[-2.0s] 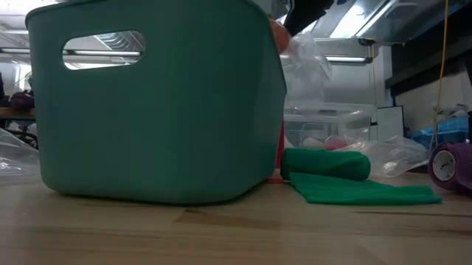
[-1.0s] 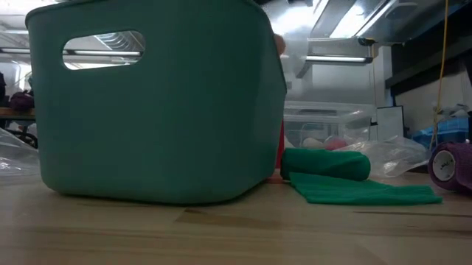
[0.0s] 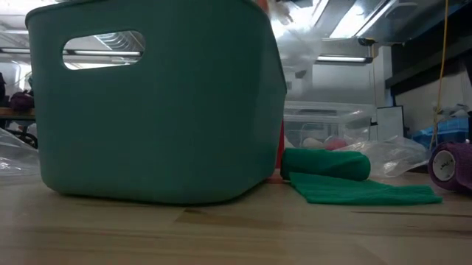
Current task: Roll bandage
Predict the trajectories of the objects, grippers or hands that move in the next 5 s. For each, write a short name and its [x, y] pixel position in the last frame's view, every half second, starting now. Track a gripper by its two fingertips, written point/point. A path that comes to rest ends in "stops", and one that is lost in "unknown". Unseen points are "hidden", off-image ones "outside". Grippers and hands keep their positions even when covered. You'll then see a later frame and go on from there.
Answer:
orange bandage roll: [249, 6] [270, 27] [262, 20] [246, 4] hidden hidden hidden hidden hidden hidden hidden
clear plastic bag: [279, 31] [287, 35] [280, 29] [268, 21] [262, 22] [254, 16] [244, 11] [241, 10] [245, 11] stops
robot's left gripper: outside [229, 5]/outside [228, 8]/outside outside outside outside outside outside outside stops
robot's right gripper: outside [275, 1]/[275, 2] outside outside outside outside/[281, 2] outside/[289, 9] outside outside outside outside

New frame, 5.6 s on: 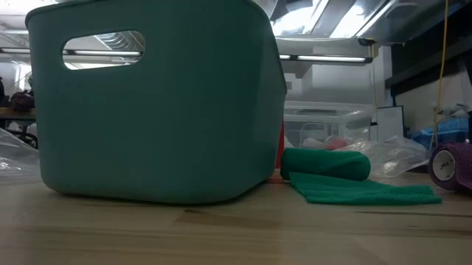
orange bandage roll: hidden hidden [262, 32] [283, 43] [304, 54] [316, 61] [316, 61] [314, 60] [306, 56] [297, 53] [292, 50]
clear plastic bag: [246, 11] [253, 17] [262, 24] [280, 32] [298, 41] [309, 46] [309, 46] [307, 45] [300, 43] [292, 41] [288, 38]
robot's left gripper: outside outside outside outside outside [320, 2]/outside outside outside outside outside outside
robot's right gripper: outside [295, 2]/[294, 2] outside [334, 1]/[334, 1] outside outside outside outside outside outside outside

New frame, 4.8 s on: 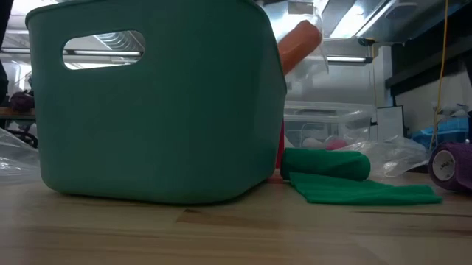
orange bandage roll: [292, 51] [293, 48] [294, 47] [294, 48] [294, 51] [294, 54] [296, 54] [298, 53] [299, 53] [309, 55] [312, 55]
clear plastic bag: [288, 40] [288, 37] [288, 35] [289, 36] [290, 39] [290, 43] [292, 43] [293, 42] [294, 42] [305, 46] [310, 44]
robot's left gripper: outside outside outside outside outside outside outside outside outside [301, 3]/[301, 3] outside
robot's right gripper: outside outside outside outside outside outside outside outside [322, 5]/[322, 8] outside outside/[315, 2]

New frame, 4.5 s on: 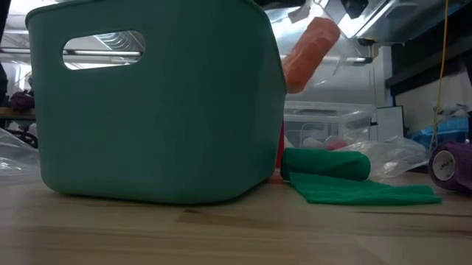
orange bandage roll: [309, 55] [312, 55] [310, 56] [310, 56] [311, 56] [312, 52] [313, 42] [313, 47] stops
clear plastic bag: [305, 46] [310, 44] [309, 45] [309, 45] [309, 44] [310, 41] [310, 32] [311, 37] stops
robot's left gripper: [301, 3]/[301, 3] outside outside outside outside outside outside [301, 2]/outside outside outside outside
robot's right gripper: outside outside/[315, 2] outside outside outside outside outside outside outside outside outside

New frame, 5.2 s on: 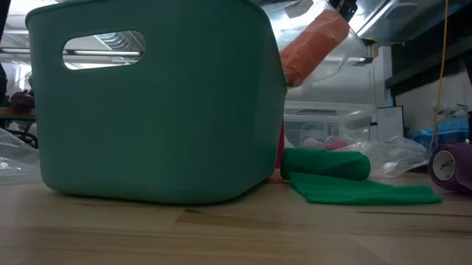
orange bandage roll: [312, 49] [314, 53] [316, 54] [317, 53] [318, 53] [318, 54] [317, 53] [316, 53] [313, 52] [307, 51] [301, 50]
clear plastic bag: [310, 39] [313, 42] [314, 43] [315, 43] [315, 44] [314, 44] [314, 43] [313, 42] [309, 40] [303, 38] [296, 36]

